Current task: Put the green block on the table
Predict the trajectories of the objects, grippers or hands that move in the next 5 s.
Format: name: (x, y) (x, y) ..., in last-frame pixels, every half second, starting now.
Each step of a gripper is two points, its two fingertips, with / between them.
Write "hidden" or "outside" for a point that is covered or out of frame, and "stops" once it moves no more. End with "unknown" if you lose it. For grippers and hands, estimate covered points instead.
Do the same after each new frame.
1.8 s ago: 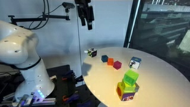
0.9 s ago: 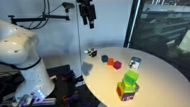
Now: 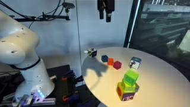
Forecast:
gripper: (107, 22)/(102, 20) (118, 27)/(110, 24) (125, 35)/(115, 30) (136, 42)/(123, 36) (138, 43)/(124, 37) (137, 47)/(124, 40) (142, 58)/(128, 49) (143, 70)/(129, 59) (141, 77)/(127, 66) (140, 81)/(126, 70) (138, 83)/(124, 71)

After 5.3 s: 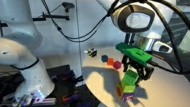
translucent green block: (131, 77) (130, 76) (128, 69) (120, 65) (117, 65) (119, 67) (122, 66) (124, 66) (125, 68) (124, 70) (124, 71)
gripper: (137, 83)/(125, 72) (135, 80)/(127, 73) (133, 72)/(125, 66) (124, 67)/(117, 63) (119, 67)/(114, 62) (121, 69)/(116, 65) (124, 68)/(119, 65) (126, 68)/(122, 64) (127, 69)/(123, 66) (127, 70)/(121, 66) (128, 70)/(121, 64)

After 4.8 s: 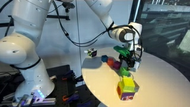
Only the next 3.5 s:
gripper: (128, 71)/(121, 65) (128, 68)/(121, 62) (126, 64)/(119, 58) (119, 59)/(112, 52) (113, 50)/(106, 44) (110, 43)/(102, 38) (110, 39)/(102, 33) (110, 39)/(102, 33)

